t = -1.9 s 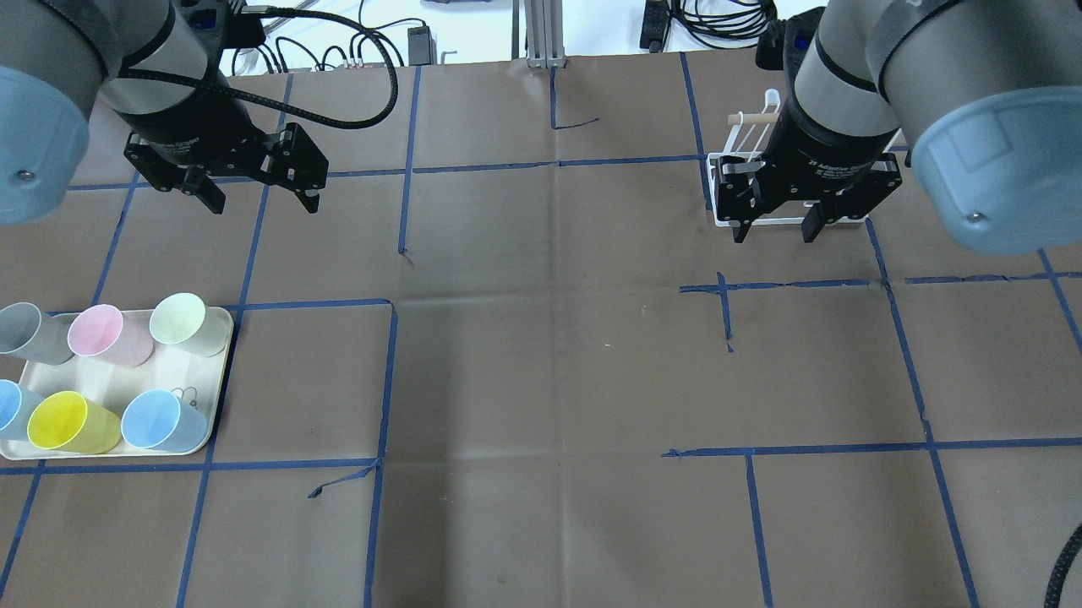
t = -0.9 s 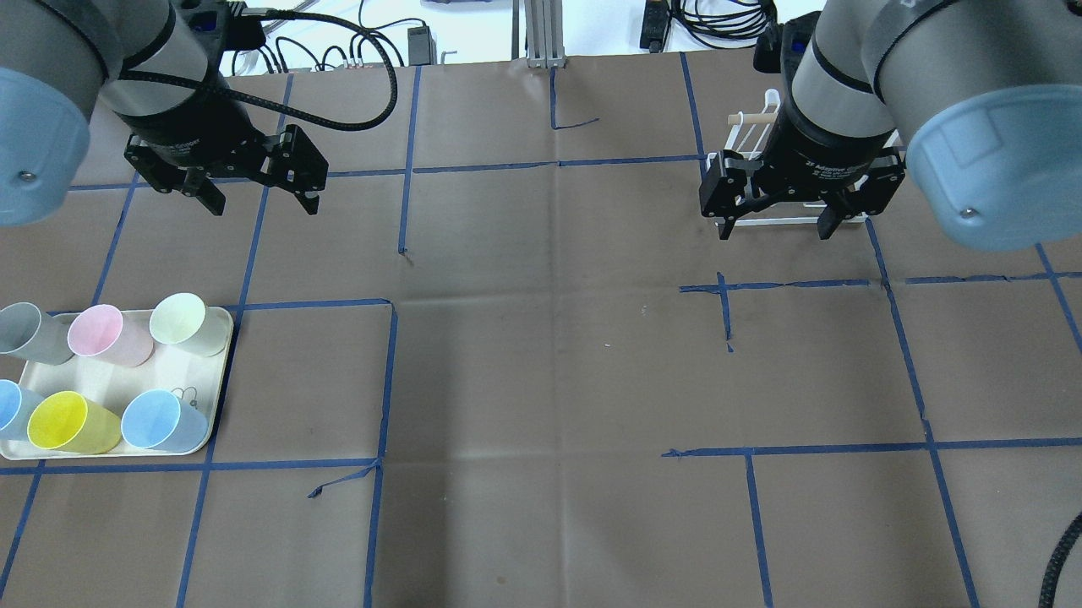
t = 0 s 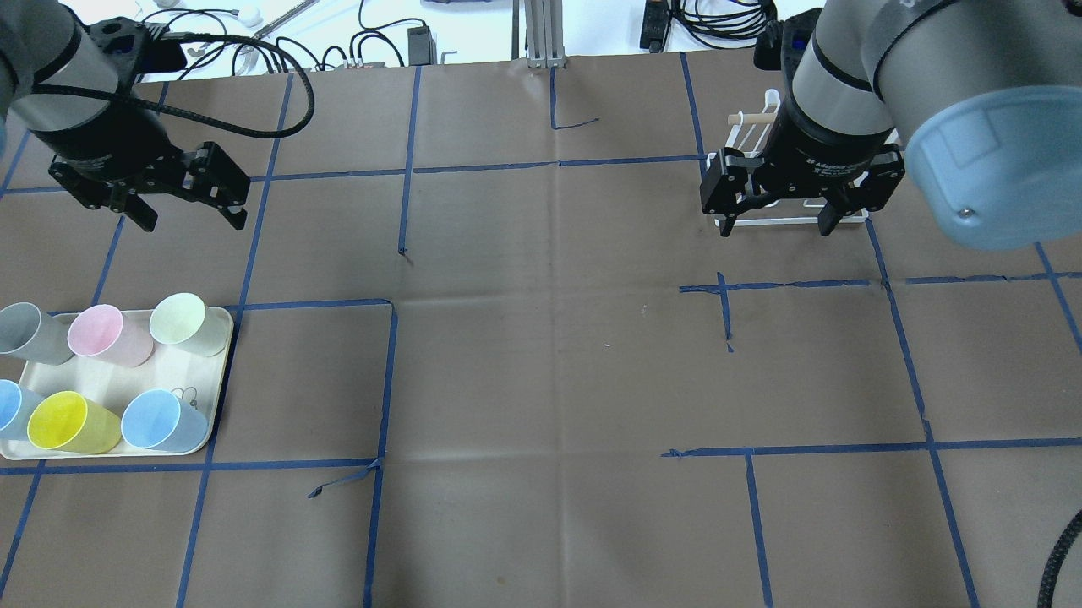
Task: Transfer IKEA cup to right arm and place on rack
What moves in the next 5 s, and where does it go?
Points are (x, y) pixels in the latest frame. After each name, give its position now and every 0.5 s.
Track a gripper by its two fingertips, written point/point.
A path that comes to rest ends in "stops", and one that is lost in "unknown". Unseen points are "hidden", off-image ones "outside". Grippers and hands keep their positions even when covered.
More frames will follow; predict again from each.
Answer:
white cup: (189, 324) (189, 324) (189, 324) (189, 324) (189, 324) (189, 324) (189, 324) (189, 326) (177, 321) (176, 285) (202, 216)
robot's left gripper: (158, 226)/(241, 223) (68, 274)/(144, 272) (96, 301)/(165, 295) (137, 319)/(200, 313) (162, 322)/(223, 316) (175, 327)/(234, 322) (182, 332)/(240, 328) (190, 328)/(232, 325) (207, 324)/(210, 323) (168, 299)/(170, 299) (154, 228)/(157, 228)

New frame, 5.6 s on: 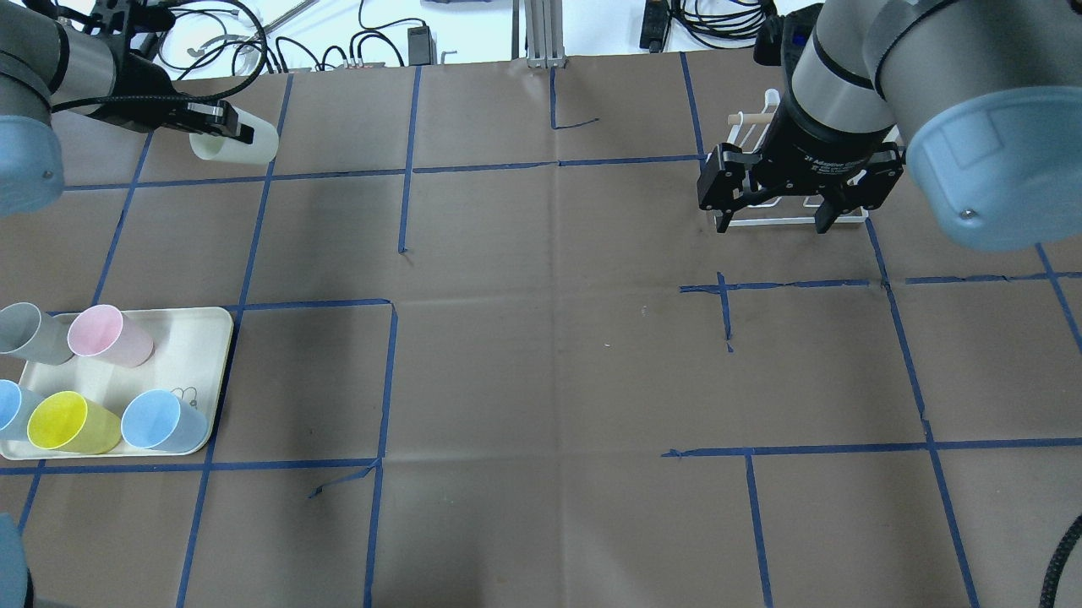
white cup: (233, 137) (308, 126) (383, 115) (434, 127) (453, 147) (458, 149) (468, 155) stops
robot's left gripper: (250, 136)/(252, 136) (333, 85)/(334, 86) (395, 121)/(397, 122) (457, 138)/(458, 139) (467, 163)/(468, 164) (470, 166)/(472, 166) (479, 171)/(481, 172) stops
robot's right gripper: (723, 226)/(813, 227) (711, 214)/(801, 217) (655, 177)/(735, 191) (593, 152)/(653, 196) (580, 123)/(613, 193) (582, 113)/(601, 185) (559, 140)/(577, 205) (535, 163)/(555, 225) (543, 127)/(560, 190) (522, 127)/(539, 188) (504, 127)/(520, 189)

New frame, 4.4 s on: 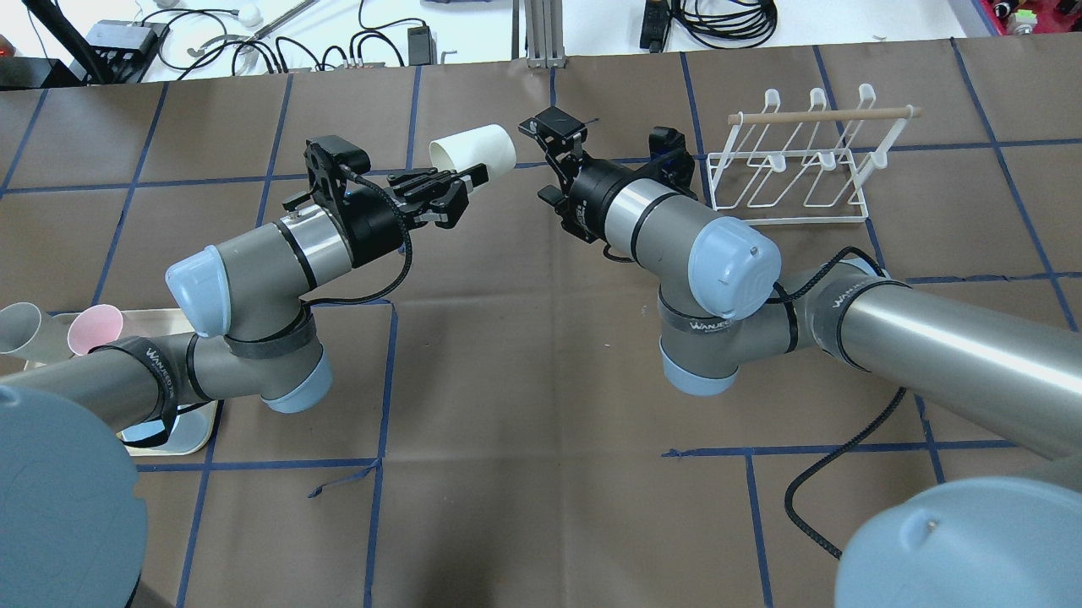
white cup: (472, 154) (472, 154) (472, 154) (471, 154) (471, 155) (470, 155) (471, 155) (484, 144) (555, 118) (654, 80) (737, 39)
robot's left gripper: (484, 169)/(485, 170) (485, 169)/(486, 170) (484, 168)/(486, 169) (484, 167)/(485, 167) (484, 166)/(485, 167) (483, 166)/(485, 166) (475, 160)/(489, 164) (445, 155)/(485, 166) (384, 165)/(425, 171) (331, 139)/(376, 127) (310, 127)/(365, 95)
robot's right gripper: (527, 127)/(543, 188) (505, 129)/(521, 191) (492, 122)/(507, 185) (486, 117)/(500, 181) (475, 121)/(490, 184) (470, 127)/(481, 177) (471, 127)/(481, 173) (484, 116)/(493, 163) (548, 83)/(564, 124) (636, 57)/(670, 80) (718, 19)/(763, 30)

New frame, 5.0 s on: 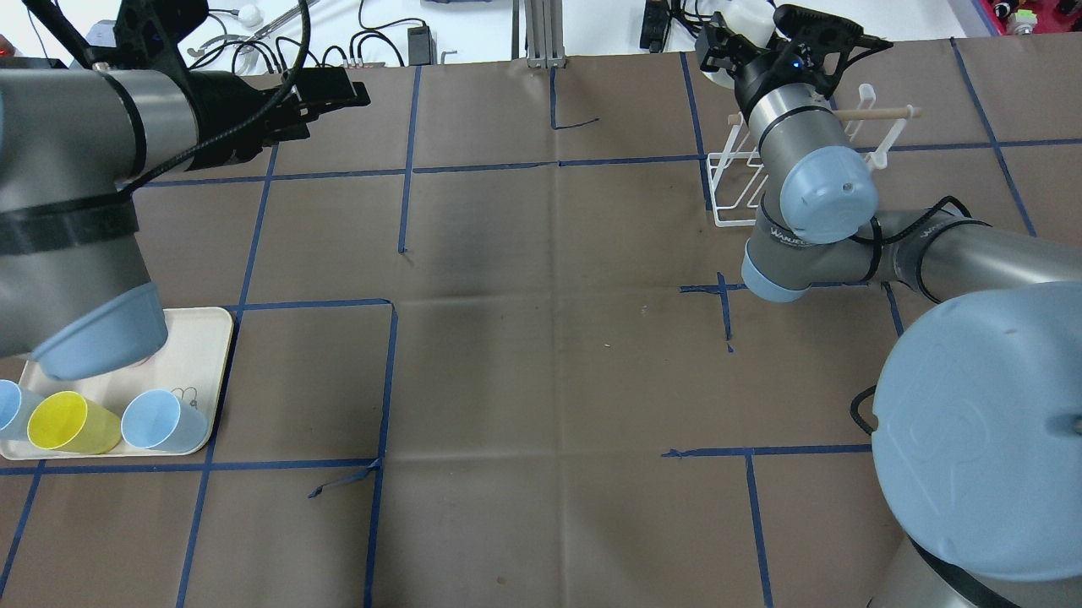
white cup: (737, 39) (760, 38) (782, 38) (790, 46) (779, 64) (770, 78) (765, 96) (762, 118) stops
robot's left gripper: (310, 127)/(365, 95) (281, 172)/(354, 144) (239, 230)/(320, 213) (182, 277)/(261, 265) (95, 340)/(167, 332) (96, 407)/(167, 398) (113, 415)/(182, 407) (132, 429)/(198, 423) (145, 430)/(208, 424) (153, 433)/(212, 427) (167, 434)/(203, 431)
robot's right gripper: (718, 19)/(763, 30) (780, 3)/(832, 7) (781, 20)/(831, 24) (770, 38)/(818, 41) (764, 48)/(811, 52) (754, 60)/(800, 63) (746, 63)/(808, 66) (750, 49)/(816, 53) (764, 6)/(836, 10) outside outside/(692, 11)

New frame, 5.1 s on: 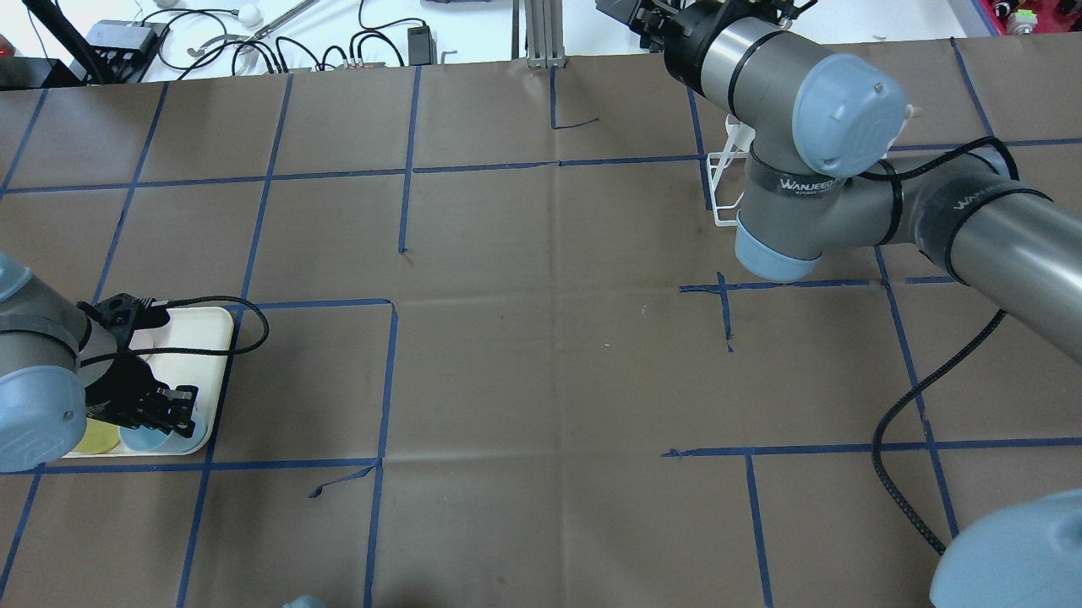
light blue cup: (164, 424) (138, 396) (63, 306) (121, 215) (192, 137) (248, 98) (289, 84) (344, 88) (375, 105) (401, 120) (426, 128)
robot's left gripper: (179, 433)/(194, 432) (162, 403)/(164, 403) (86, 307)/(89, 307) (113, 222)/(115, 222) (197, 142)/(198, 142) (256, 107)/(257, 108) (293, 98)/(294, 99) (353, 110)/(354, 111) (387, 123)/(388, 124) (399, 142)/(400, 144) (437, 151)/(439, 152)
robot's right gripper: outside/(661, 24) (562, 4)/(600, 60) (538, 25)/(555, 92) (540, 56)/(552, 120) (540, 79)/(551, 142) (533, 79)/(545, 141) (531, 77)/(541, 138) (511, 70)/(521, 131) (493, 75)/(502, 134) (485, 77)/(491, 137) (463, 91)/(471, 149)

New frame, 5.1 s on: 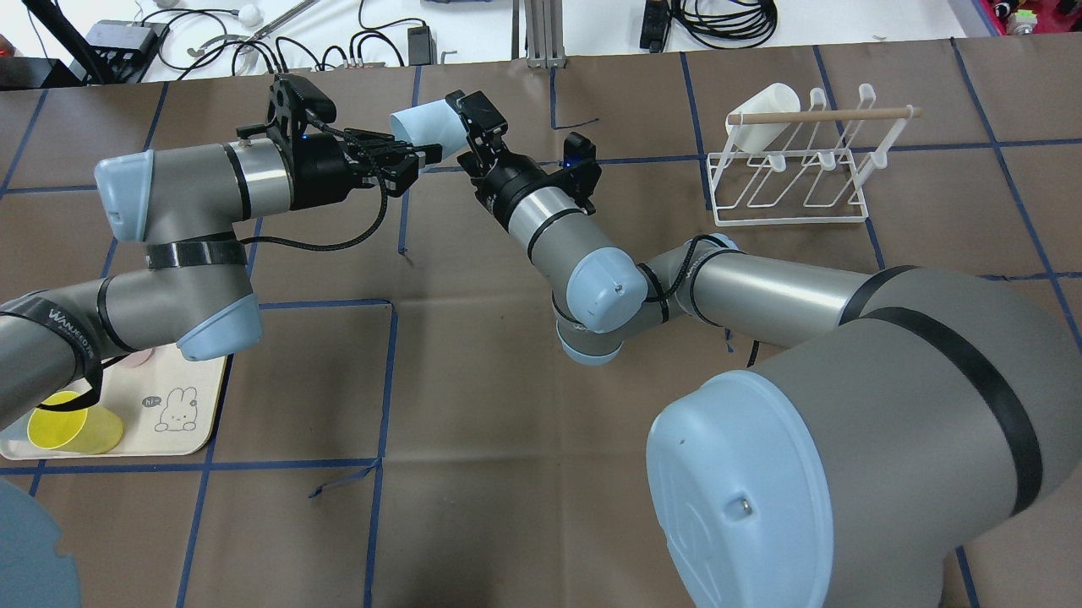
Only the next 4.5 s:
light blue cup: (433, 128) (433, 128) (433, 128) (433, 128) (434, 129) (435, 130) (435, 130) (434, 129) (441, 125) (477, 104)
robot's left gripper: (439, 151)/(441, 152) (440, 149)/(442, 151) (440, 149)/(442, 150) (441, 149)/(442, 150) (441, 150)/(443, 151) (442, 150)/(443, 152) (442, 151)/(444, 152) (427, 141)/(446, 151) (367, 131)/(405, 147) (298, 144)/(339, 151)
robot's right gripper: (456, 96)/(465, 152) (452, 99)/(460, 155) (447, 92)/(454, 148) (443, 96)/(450, 151) (435, 94)/(443, 150) (432, 94)/(440, 148) (429, 102)/(436, 143) (430, 102)/(436, 143) (441, 93)/(447, 135) (473, 73)/(477, 115)

